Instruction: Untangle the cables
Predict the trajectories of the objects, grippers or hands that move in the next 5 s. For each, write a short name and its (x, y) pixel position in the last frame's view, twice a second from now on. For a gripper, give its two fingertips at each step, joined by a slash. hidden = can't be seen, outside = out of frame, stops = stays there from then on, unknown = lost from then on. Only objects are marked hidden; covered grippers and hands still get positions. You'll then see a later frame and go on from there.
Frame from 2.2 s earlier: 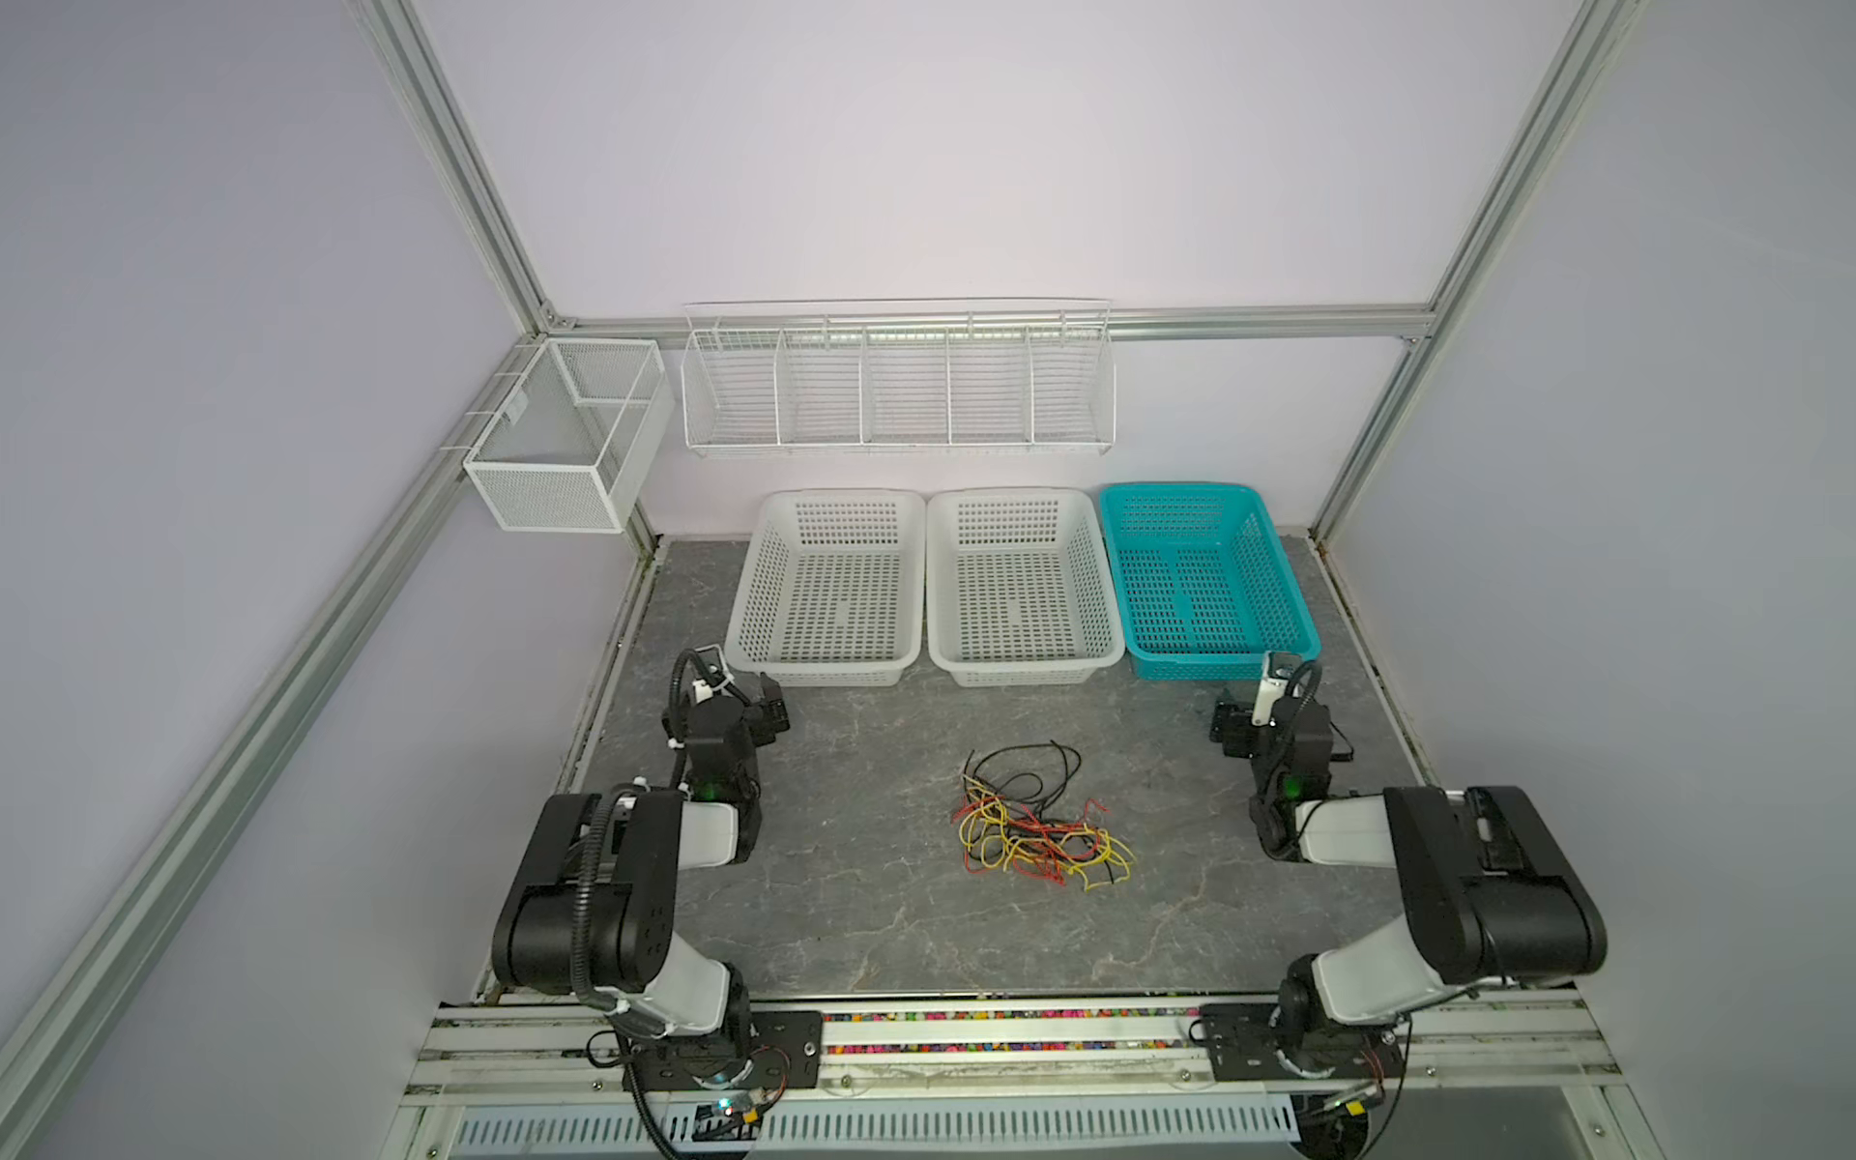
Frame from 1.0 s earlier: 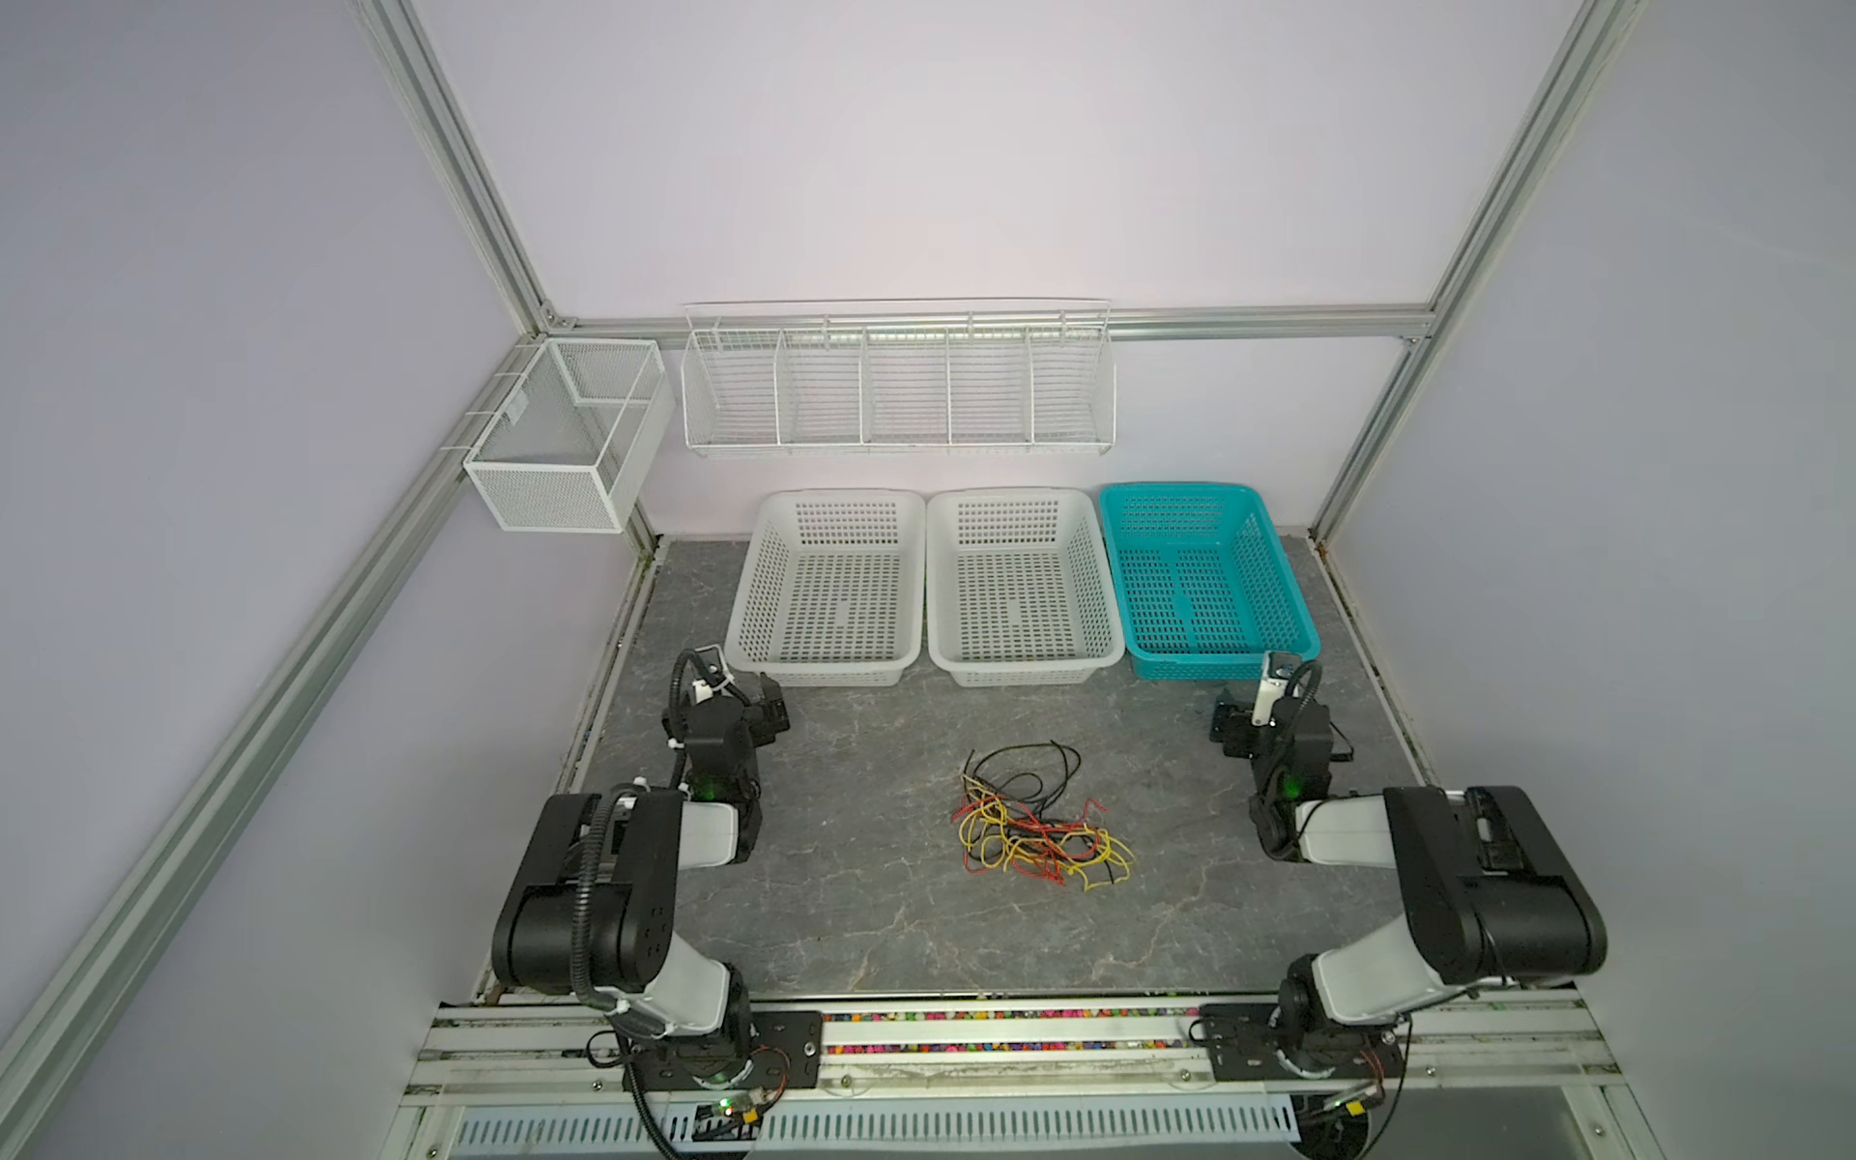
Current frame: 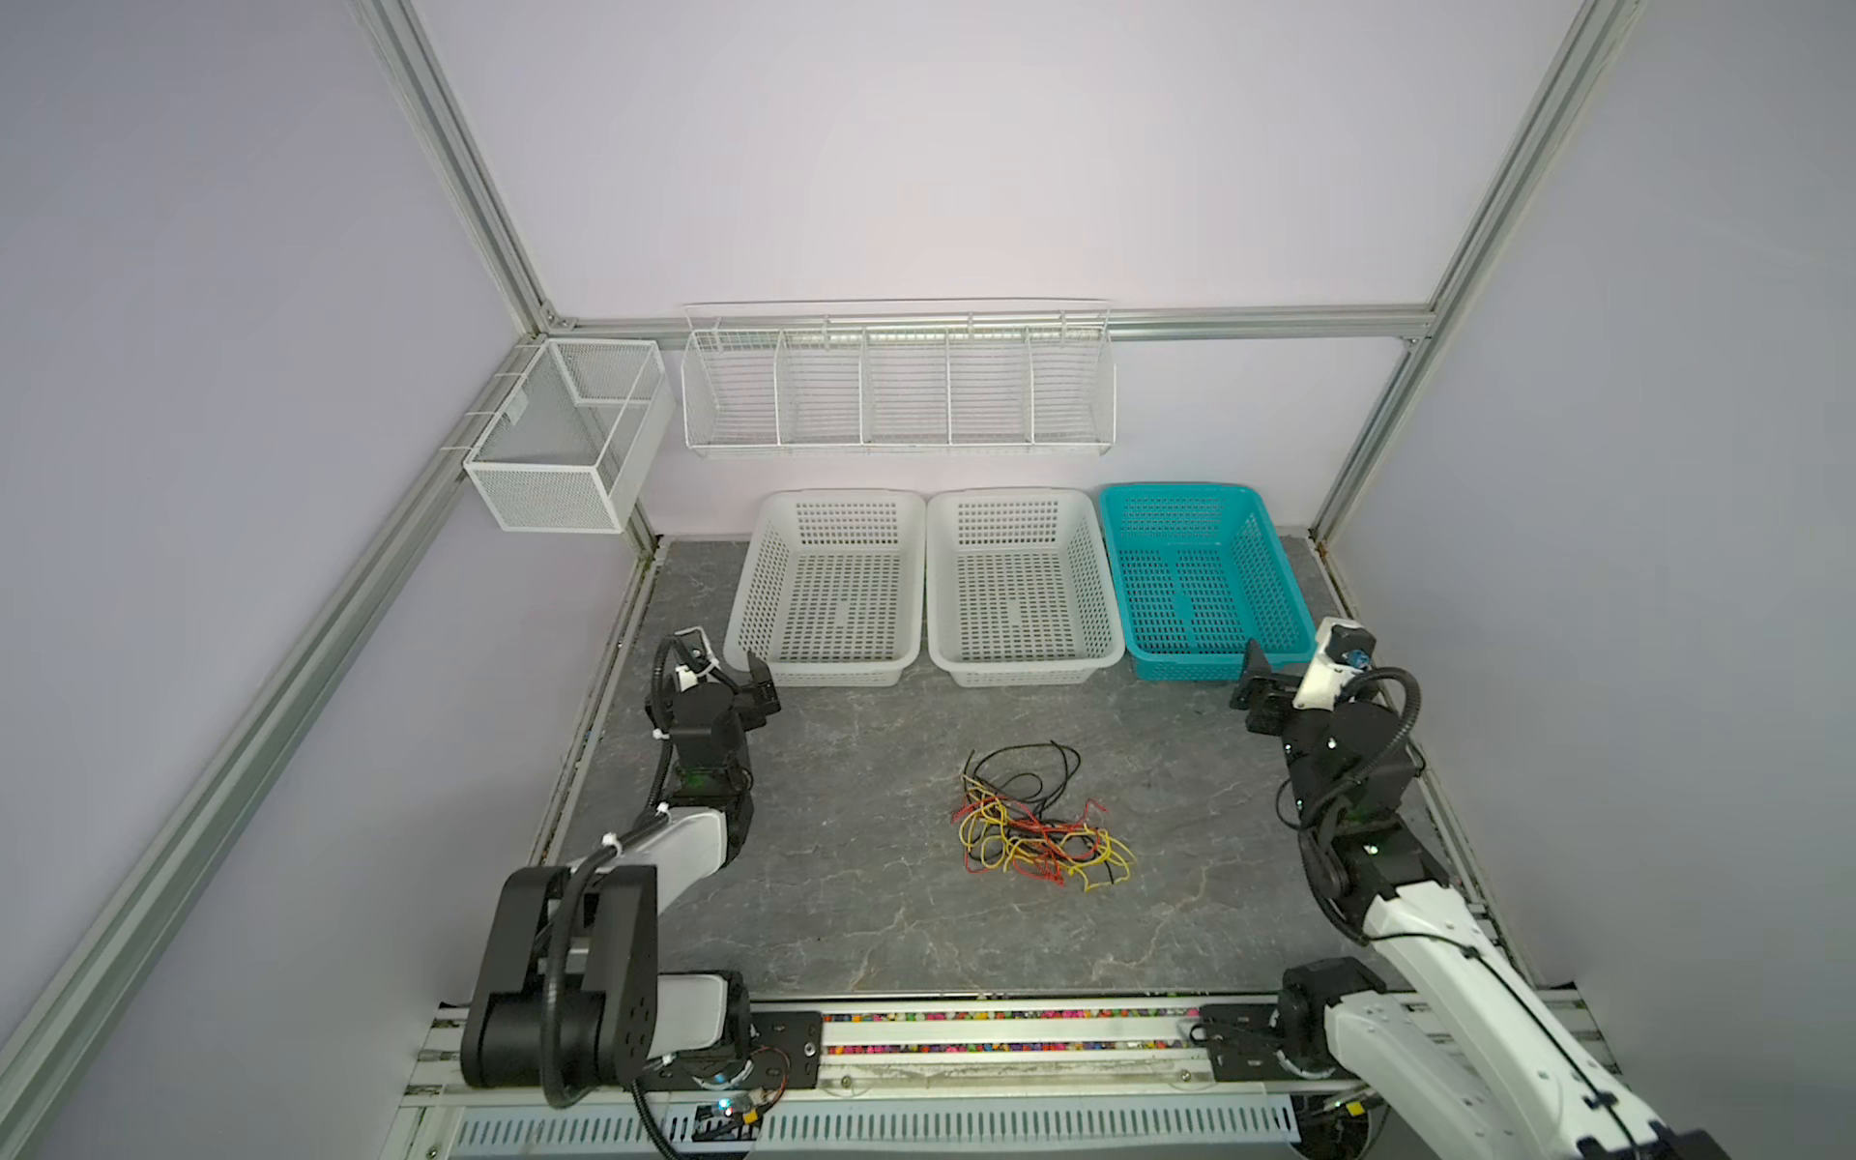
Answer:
black cable: (1024, 783) (1024, 783) (1024, 783) (980, 766) (955, 759) (962, 766) (969, 774) (970, 778) (967, 780) (964, 782) (953, 788)
yellow cable: (1038, 841) (1038, 841) (1038, 841) (995, 822) (967, 815) (970, 826) stops
short red cable with clips: (1021, 850) (1021, 850) (1021, 850) (984, 832) (958, 825) (954, 832) (950, 838) stops
long red cable: (1024, 829) (1024, 829) (1024, 829) (982, 814) (954, 807) (953, 813) (952, 818) (949, 816) (945, 808) stops
red cable: (1050, 832) (1050, 832) (1050, 832) (1008, 817) (978, 810) (975, 817) (973, 824) (970, 824) stops
robot's left gripper: (674, 678)/(751, 656) (640, 681)/(698, 624) (752, 751)/(798, 701) (807, 810)/(856, 764) (826, 839)/(875, 797) (816, 848)/(865, 806) (825, 852)/(874, 811) (868, 839)/(899, 802) (916, 827)/(937, 805) (930, 813)/(943, 802) (921, 817)/(924, 815)
robot's right gripper: (1249, 642)/(1322, 652) (1177, 661)/(1232, 662) (1047, 814)/(1095, 779) (1009, 810)/(1042, 782) (987, 806)/(1022, 770) (949, 823)/(982, 777) (947, 814)/(952, 806) (964, 790)/(965, 788) (958, 788)/(959, 786) (947, 814)/(949, 812) (954, 820)/(961, 806)

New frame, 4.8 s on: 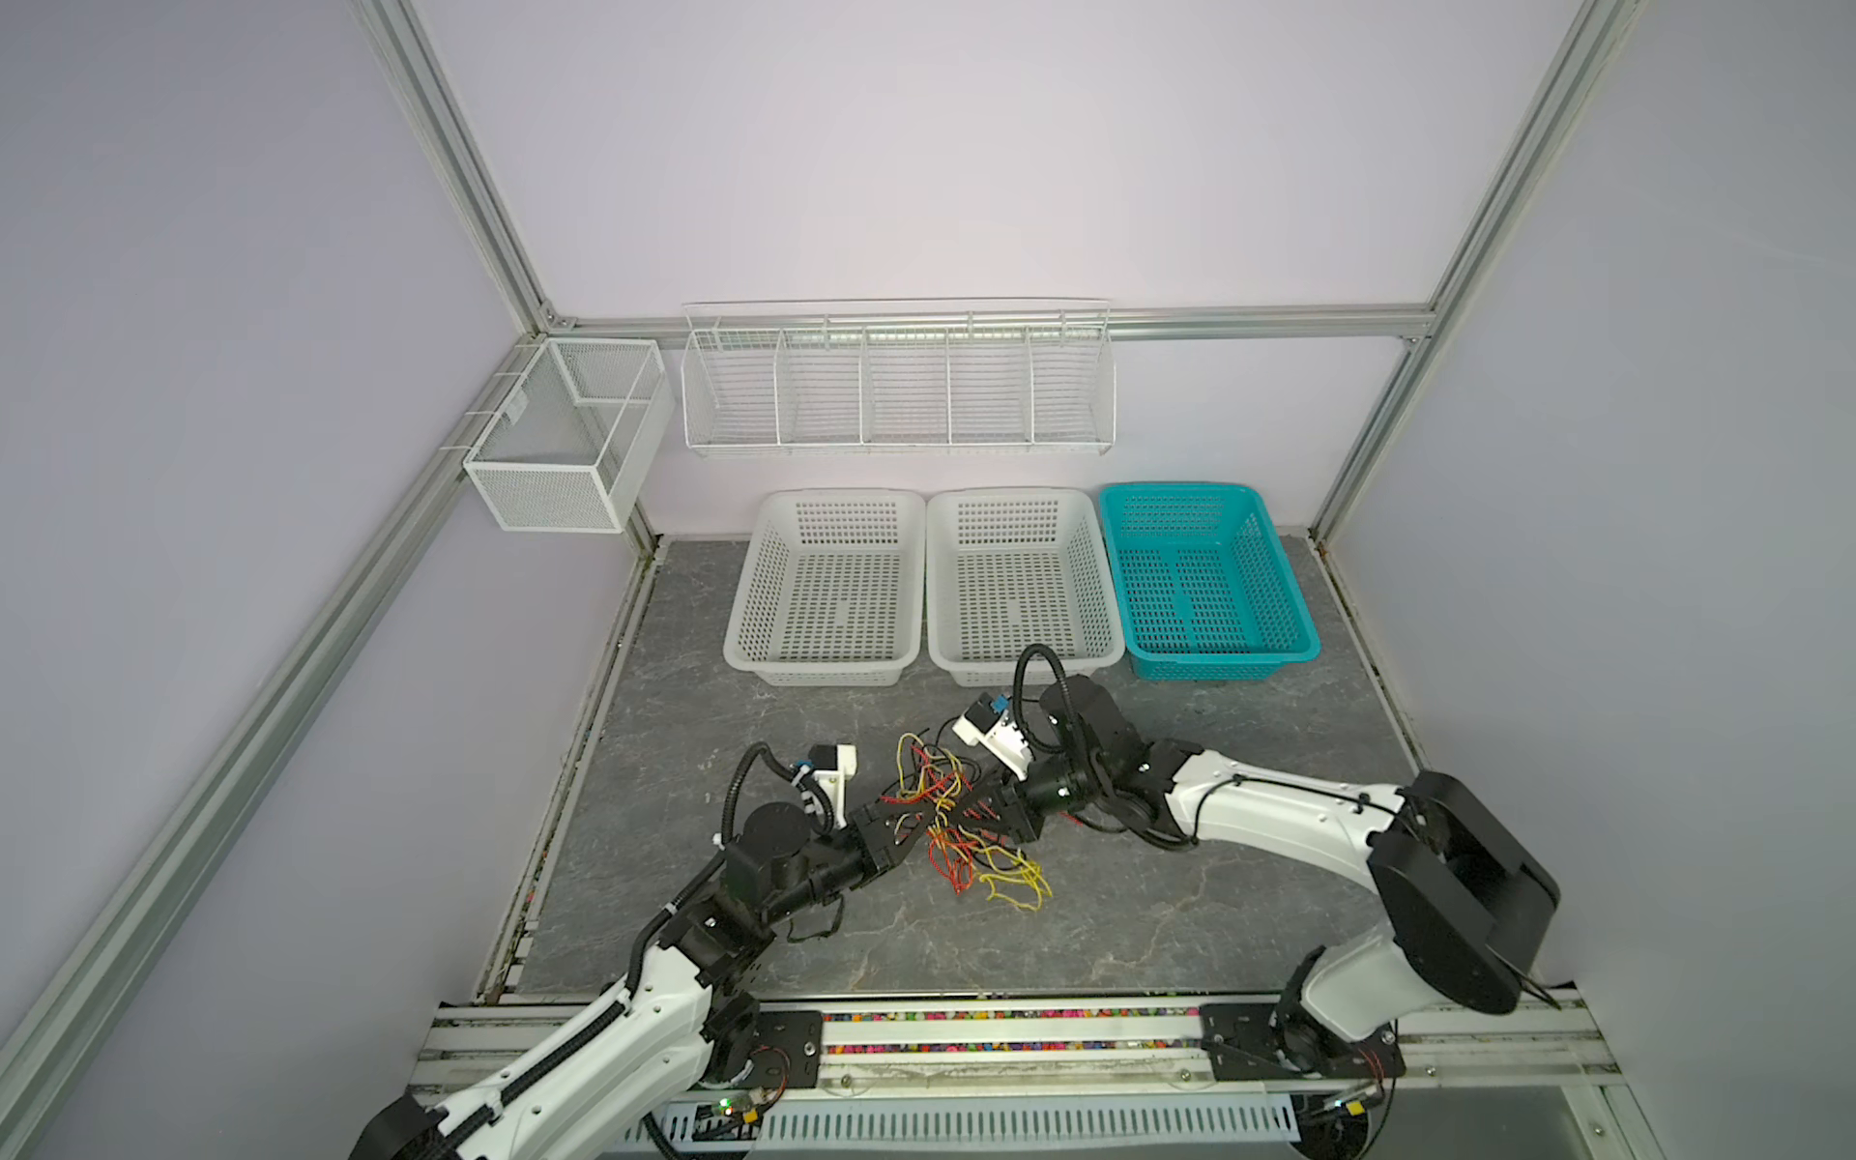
yellow cable: (969, 832) (951, 835) (971, 853) (980, 867) (980, 873) (971, 853) (974, 838) stops
short red cable with clips: (948, 847) (934, 850) (942, 867) (951, 879) (951, 884) (945, 873) stops
long red cable: (940, 797) (928, 809) (951, 815) (966, 821) (1003, 786) (1050, 716) (1079, 724) (1102, 864) (1073, 919) stops
red cable: (966, 815) (948, 824) (966, 835) (974, 844) (986, 855) (986, 844) (998, 832) stops
robot's left gripper: (929, 814)/(932, 811) (911, 819)/(914, 817) (934, 827)/(938, 825) (942, 836)/(946, 835) (941, 853)/(944, 852) (933, 841)/(937, 840) (940, 819)/(944, 818) stops
robot's right gripper: (950, 819)/(952, 816) (976, 790)/(990, 765) (951, 836)/(968, 794) (970, 798)/(972, 794) (1017, 733)/(1019, 731) (1097, 658)/(1099, 656) (1156, 674)/(1162, 669) (1084, 796)/(1113, 765) (999, 809)/(1019, 790) (992, 808)/(1006, 795) (1013, 808)/(1030, 793)

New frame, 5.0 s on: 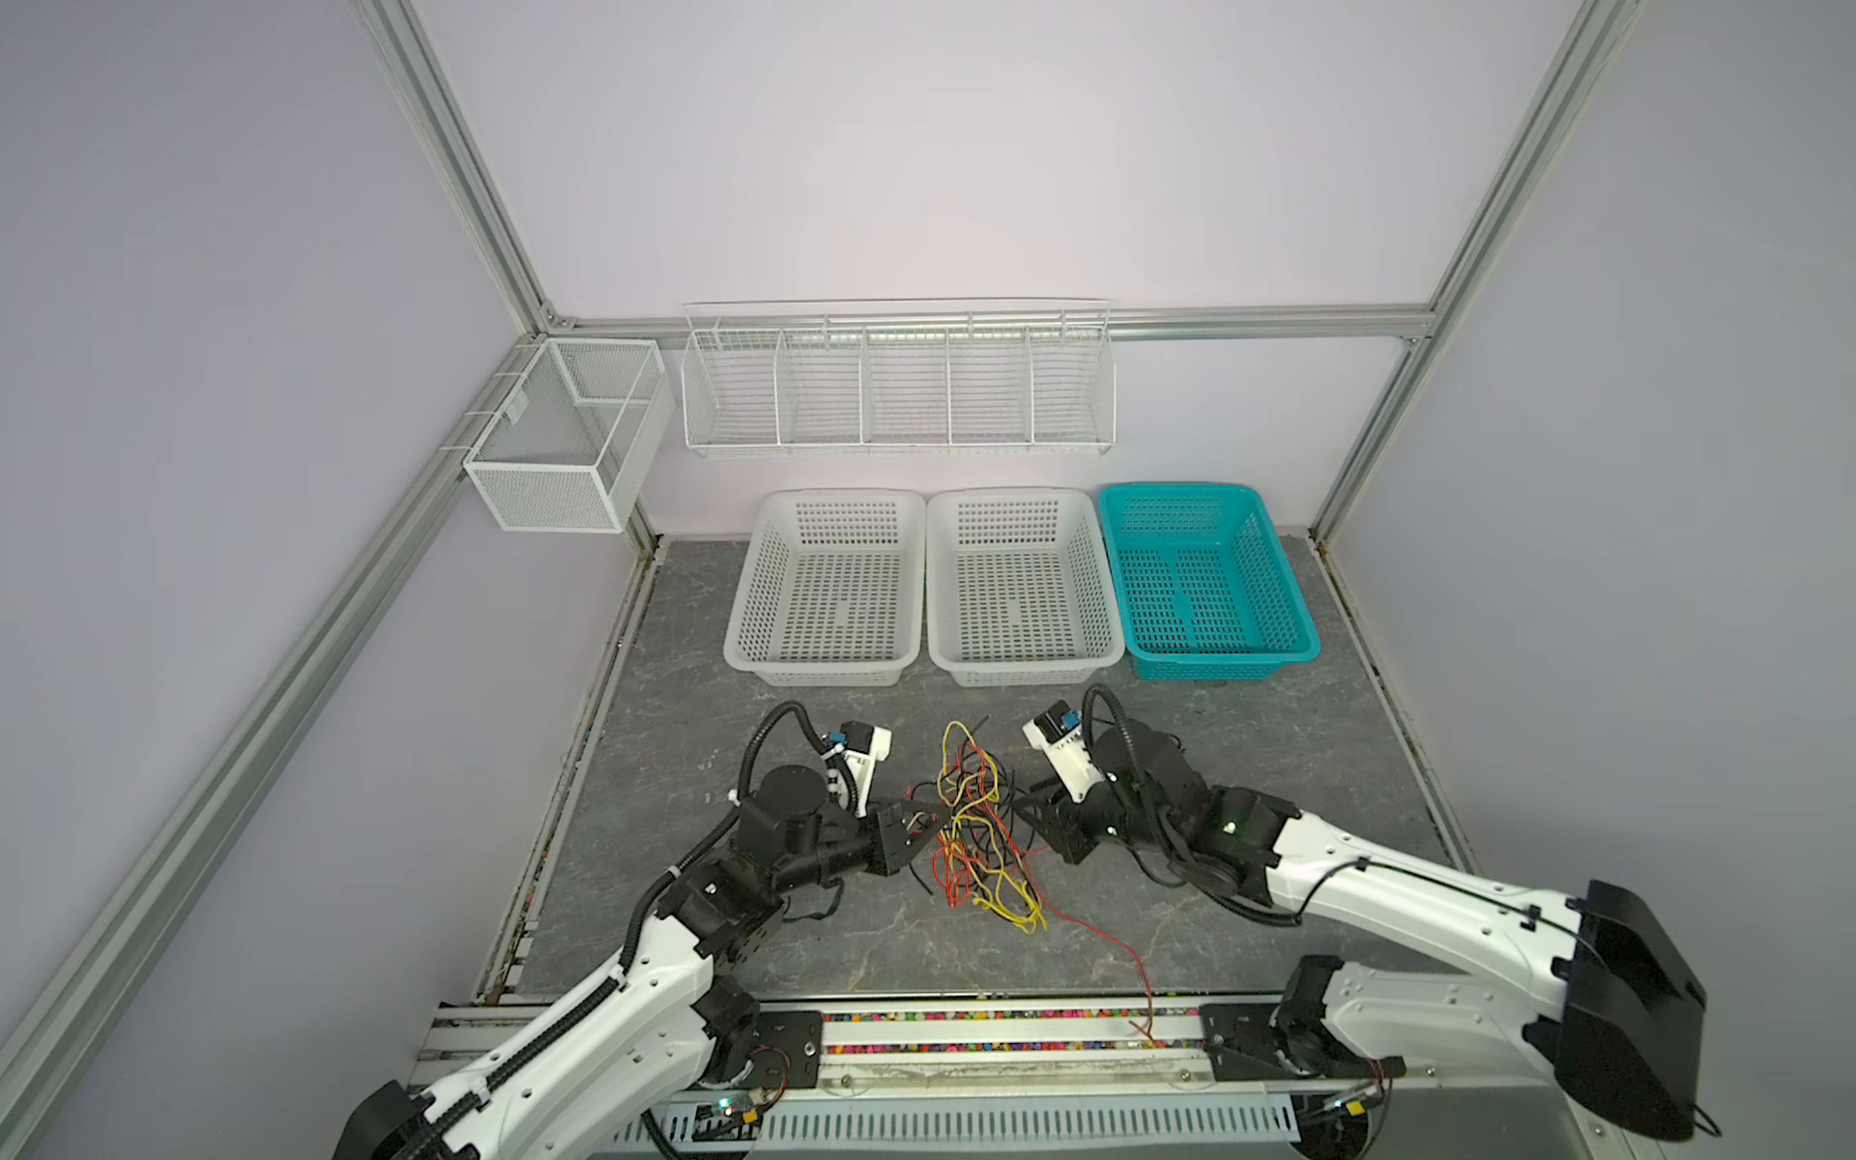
black cable: (974, 812) (974, 815) (1003, 806) (1024, 777) (992, 826) (969, 826) (970, 830) (973, 832) stops
yellow cable: (983, 832) (986, 832) (989, 838) (1012, 809) (995, 841) (986, 835) (984, 832) (989, 827) (1018, 816) stops
short red cable with clips: (951, 861) (951, 861) (948, 861) (969, 829) (951, 858) (948, 853) (937, 851) (927, 849) stops
long red cable: (1073, 928) (1073, 931) (1073, 937) (1079, 911) (1070, 934) (1050, 942) (1035, 938) (1026, 931) (1035, 916) (1036, 907) (1024, 915)
red cable: (998, 821) (1001, 824) (1038, 844) (1058, 812) (1041, 841) (1030, 847) (1026, 827) (1040, 808) (1119, 790) (1115, 799) (1082, 808)
robot's left gripper: (943, 814)/(947, 814) (942, 814)/(945, 814) (938, 815)/(942, 815) (959, 779)/(963, 780) (941, 811)/(945, 810) (938, 796)/(941, 796) (930, 795)/(933, 796) (905, 799)/(908, 799) (885, 803)/(889, 802) (907, 790)/(911, 789) (912, 775)/(921, 772)
robot's right gripper: (1013, 808)/(1030, 793) (1008, 791)/(1010, 790) (1090, 722)/(1093, 720) (1126, 703)/(1130, 701) (1056, 785)/(1076, 765) (999, 816)/(1023, 800) (980, 831)/(995, 824) (1037, 786)/(1040, 785) (1127, 760)/(1130, 760) (1166, 753)/(1174, 752) (1120, 782)/(1137, 777)

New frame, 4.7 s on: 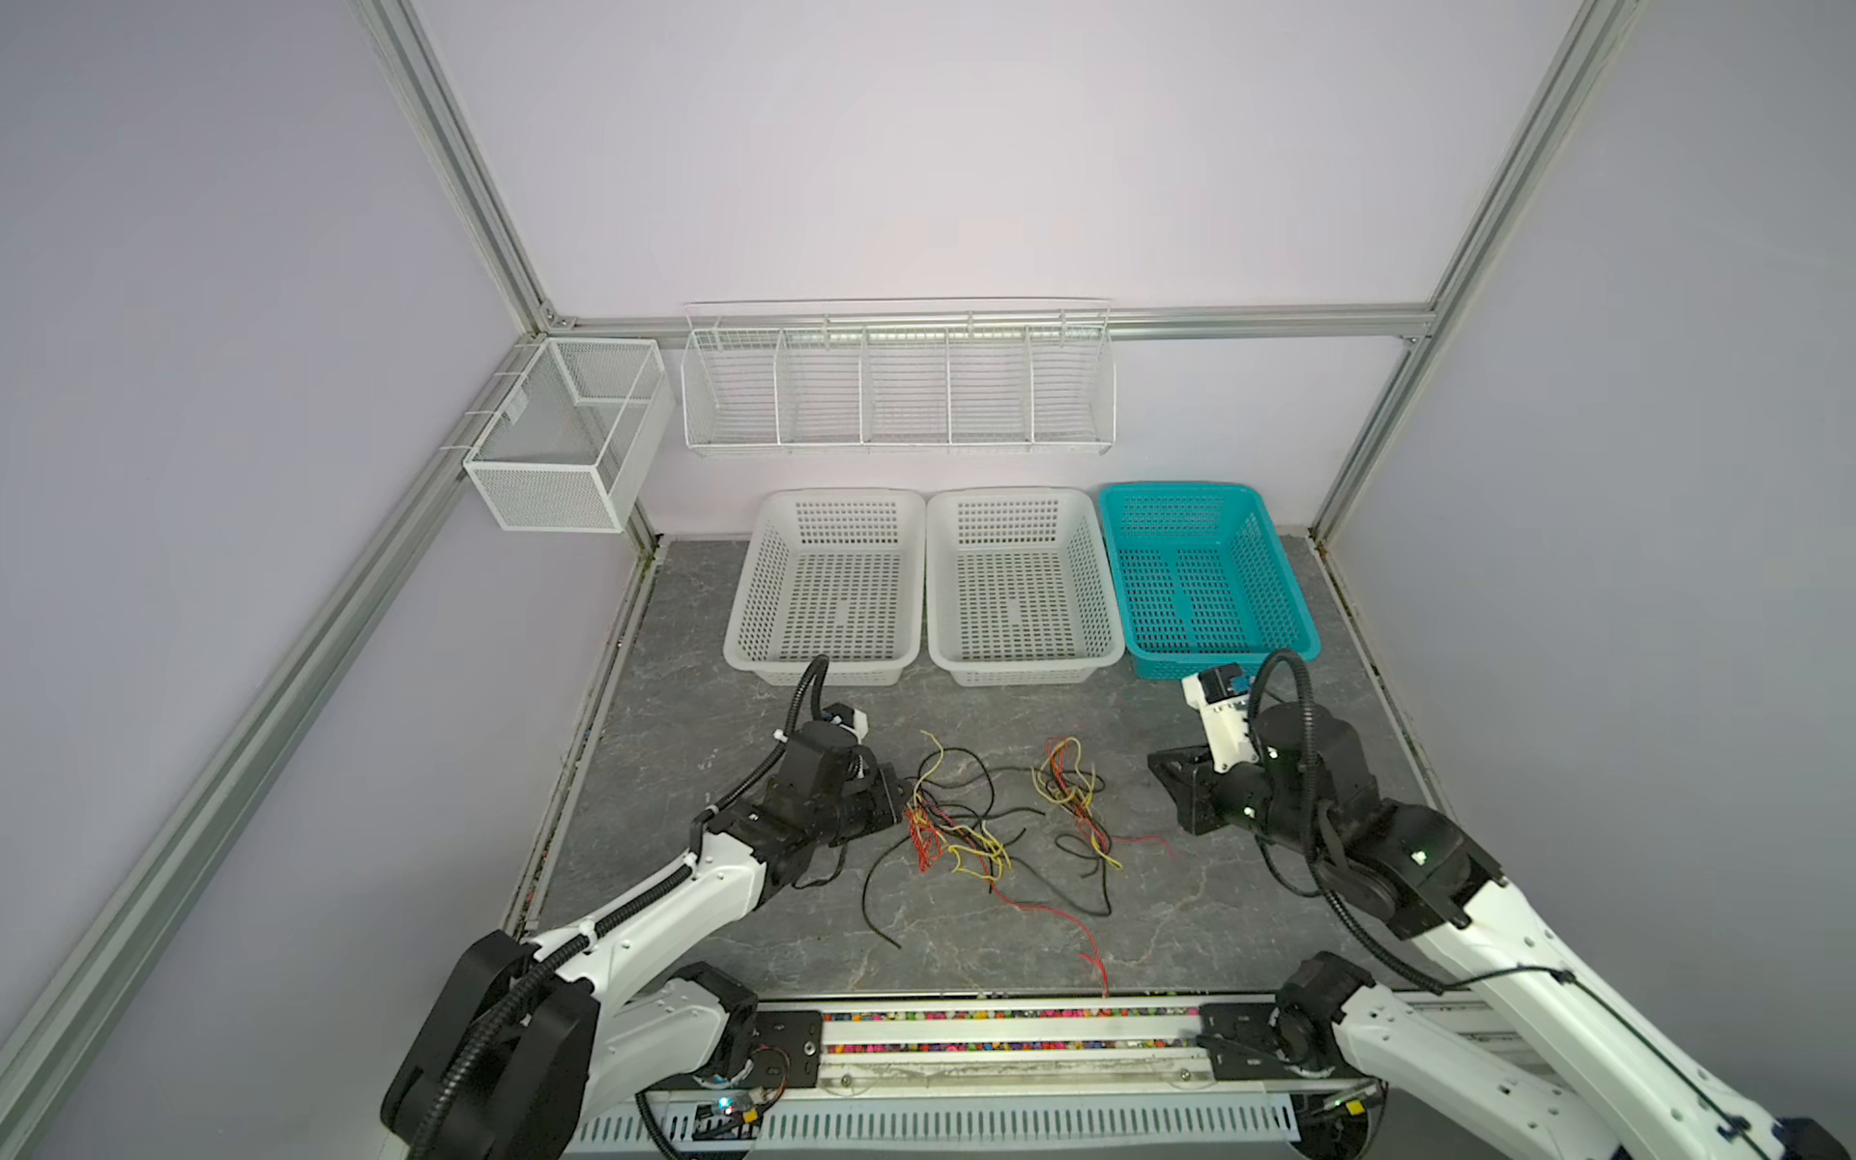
black cable: (986, 838) (986, 833) (986, 828) (984, 816) (982, 799) (982, 789) (991, 802) stops
yellow cable: (1009, 815) (1004, 812) (1000, 810) (993, 798) (986, 780) (983, 771) (998, 796) (1012, 821) stops
short red cable with clips: (925, 835) (921, 842) (918, 850) (915, 855) (913, 860) (911, 864) (912, 866) (914, 867) (922, 873) stops
long red cable: (1035, 905) (1016, 922) (997, 939) (976, 949) (954, 955) (936, 958) (932, 947) stops
red cable: (1090, 809) (1077, 807) (1064, 804) stops
robot's left gripper: (905, 793)/(909, 791) (904, 769)/(936, 759) (873, 761)/(924, 745) (859, 822)/(909, 801) (872, 849)/(915, 824) (895, 829)/(933, 809) (871, 821)/(913, 803) (829, 806)/(878, 785) (790, 781)/(853, 754) (740, 741)/(826, 723) (737, 744)/(823, 727)
robot's right gripper: (1149, 761)/(1157, 759) (1089, 801)/(1113, 793) (985, 852)/(1009, 832) (979, 857)/(985, 851) (972, 807)/(974, 804) (1042, 762)/(1045, 760) (1068, 798)/(1083, 791) (959, 860)/(986, 836) (894, 891)/(922, 868) (904, 884)/(920, 872) (912, 842)/(916, 839)

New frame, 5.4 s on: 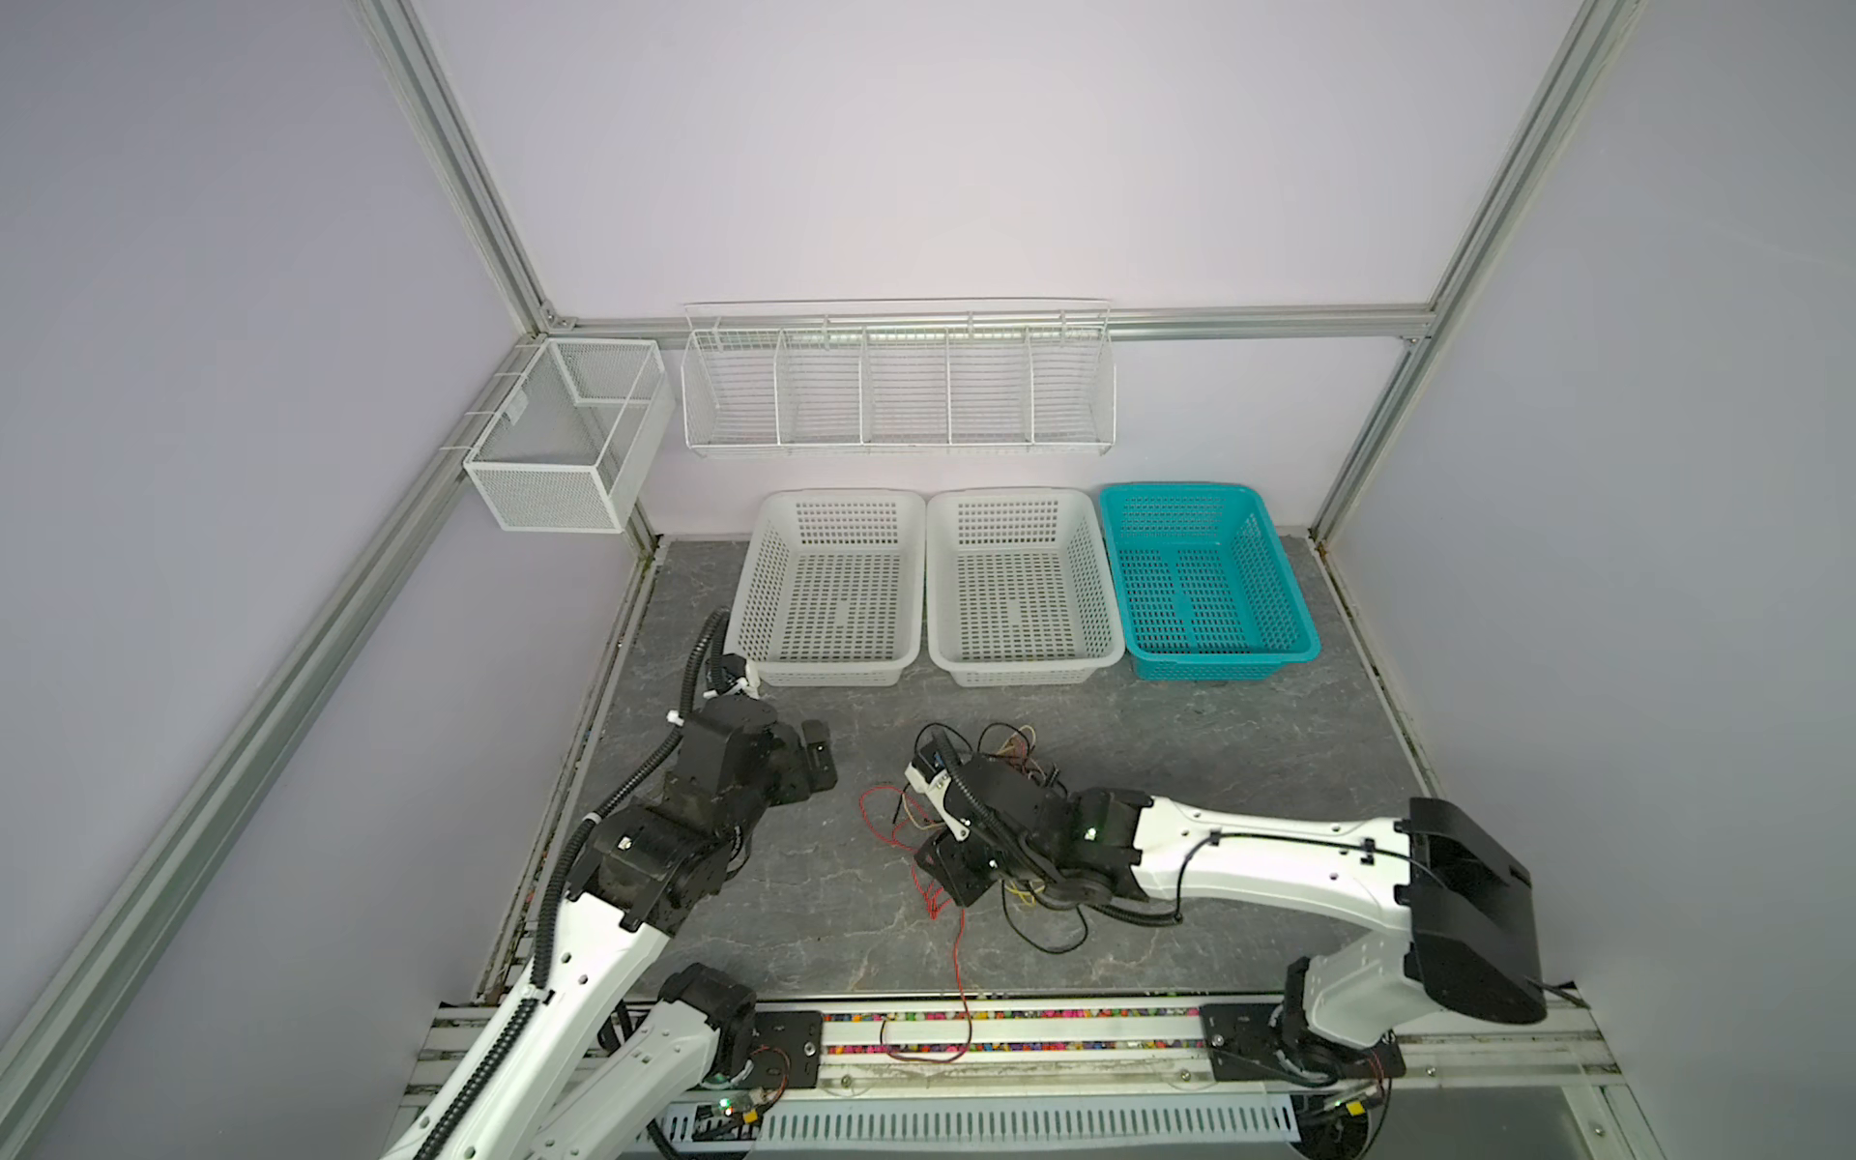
short red cable with clips: (931, 882) (931, 879) (920, 875) (918, 864) (971, 790) (1130, 623) (1183, 577) stops
robot's right gripper: (918, 861)/(937, 844) (917, 894)/(948, 873) (922, 891)/(938, 881) (930, 876)/(933, 873) (959, 820)/(962, 818) (1174, 642)/(1177, 643) (1201, 600)/(1209, 603) (1124, 622)/(1166, 626) (980, 833)/(1018, 809) (933, 948)/(976, 916) (933, 954)/(957, 938)

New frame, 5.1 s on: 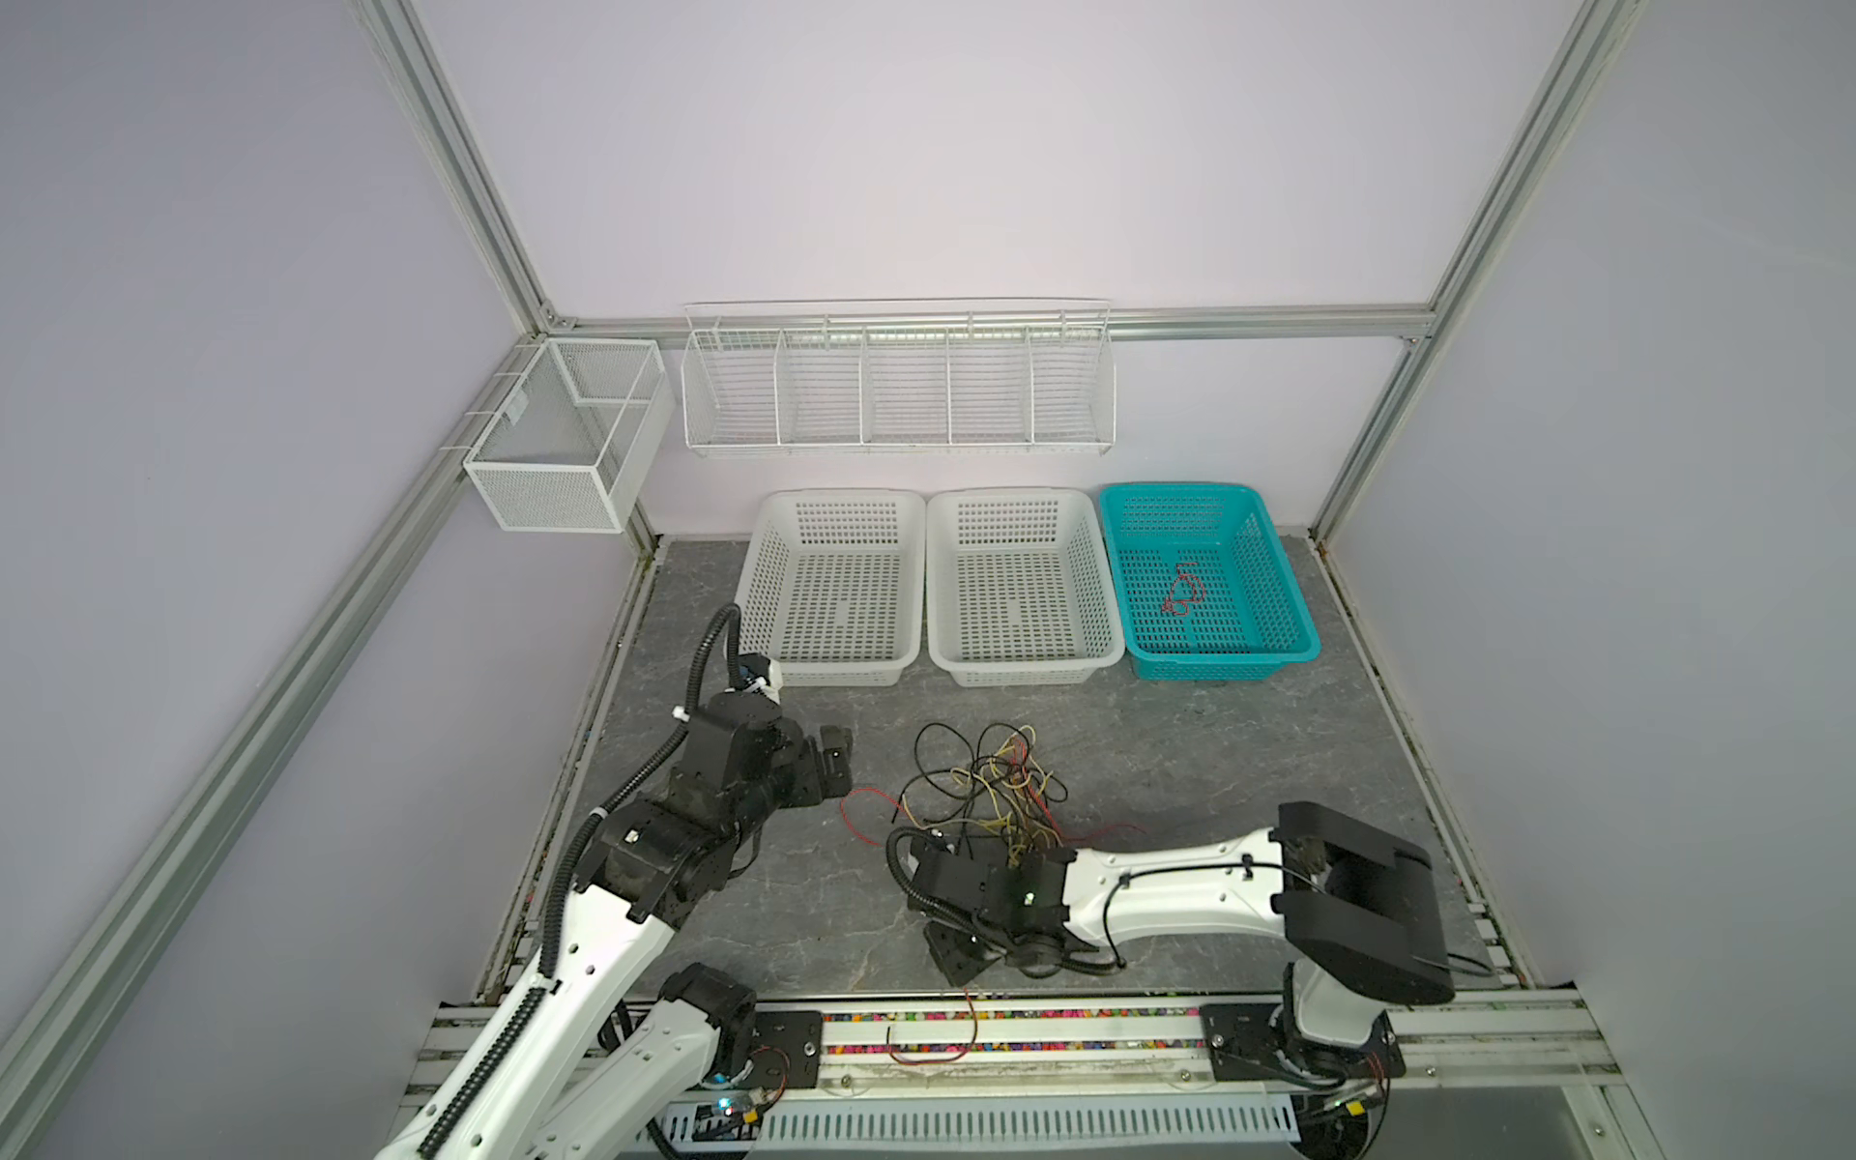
long red cable: (928, 937) (913, 932) (901, 929) (902, 924) (905, 920) (922, 903) (1019, 809) (1184, 631) (1228, 571) (1207, 579) (1203, 600)
robot's right gripper: (935, 953)/(954, 940) (939, 914)/(946, 908) (946, 889)/(974, 863) (946, 939)/(974, 906) (951, 940)/(965, 922) (955, 932)/(958, 930) (1020, 824)/(1022, 823) (1230, 679)/(1232, 680) (1243, 590)/(1245, 591) (1213, 589)/(1215, 591) (1194, 562)/(1229, 580)

